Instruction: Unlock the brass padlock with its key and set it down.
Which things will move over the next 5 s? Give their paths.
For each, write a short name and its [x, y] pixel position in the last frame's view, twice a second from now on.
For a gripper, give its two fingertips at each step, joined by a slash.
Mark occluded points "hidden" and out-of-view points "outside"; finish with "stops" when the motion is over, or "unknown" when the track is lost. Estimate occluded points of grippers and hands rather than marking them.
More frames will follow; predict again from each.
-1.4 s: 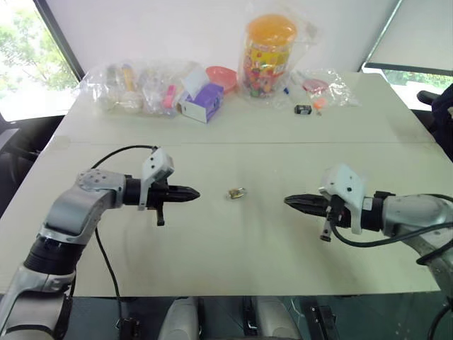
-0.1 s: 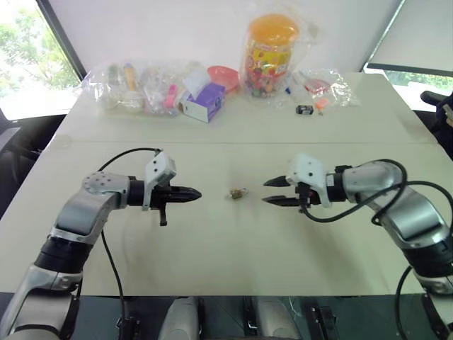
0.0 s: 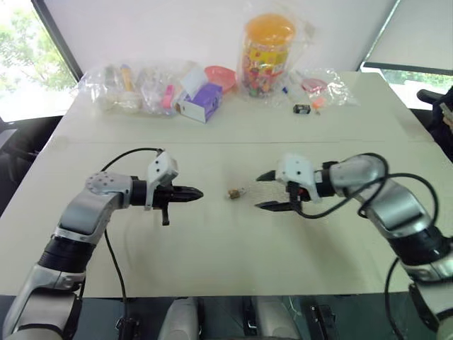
brass padlock: [237, 193] [237, 193] [237, 193] [248, 187] [256, 177] [257, 173] [256, 175] [255, 176] [252, 179] [250, 186] [250, 186]
small metal key: [228, 196] [227, 195] [226, 194] [236, 187] [242, 177] [243, 174] [242, 176] [242, 177] [238, 179] [236, 187] [236, 188]
left gripper: [200, 192]/[204, 195] [203, 189]/[206, 192] [205, 185]/[209, 188] [216, 175]/[222, 187] [226, 163]/[235, 183] [233, 161]/[241, 180] [237, 168]/[243, 180] [241, 174]/[244, 179] [242, 176]/[242, 179] [238, 176]/[240, 181] [238, 169]/[246, 183]
right gripper: [256, 180]/[254, 205] [245, 183]/[245, 202] [235, 187]/[235, 200] [242, 181]/[242, 192] [249, 170]/[249, 183] [250, 166]/[250, 180] [249, 168]/[250, 181] [248, 169]/[249, 182] [245, 171]/[246, 185] [242, 178]/[244, 192] [241, 178]/[243, 193]

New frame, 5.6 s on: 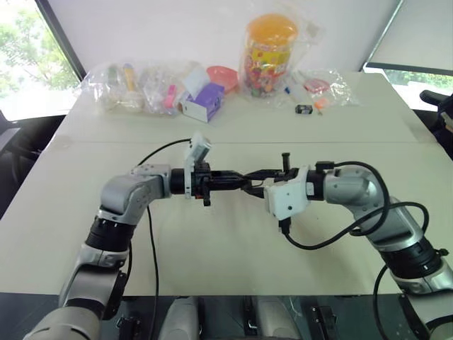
brass padlock: [251, 183] [249, 183] [247, 180] [245, 176] [244, 176] [236, 176] [239, 174] [239, 173] [242, 176] [239, 175] [242, 181]
left gripper: [245, 178]/[249, 183] [243, 178]/[248, 184] [240, 174]/[248, 187] [245, 176]/[250, 182] [243, 175]/[248, 180] [234, 175]/[239, 181] [236, 174]/[241, 178] [237, 171]/[243, 177] [240, 174]/[245, 181] [237, 171]/[243, 178] [234, 174]/[243, 183]
right gripper: [243, 176]/[242, 189] [241, 176]/[241, 189] [239, 173]/[241, 187] [238, 170]/[241, 189] [236, 160]/[241, 200] [253, 171]/[251, 181] [245, 159]/[243, 163] [241, 169]/[242, 172] [248, 171]/[248, 175] [252, 178]/[252, 182] [263, 178]/[262, 182]

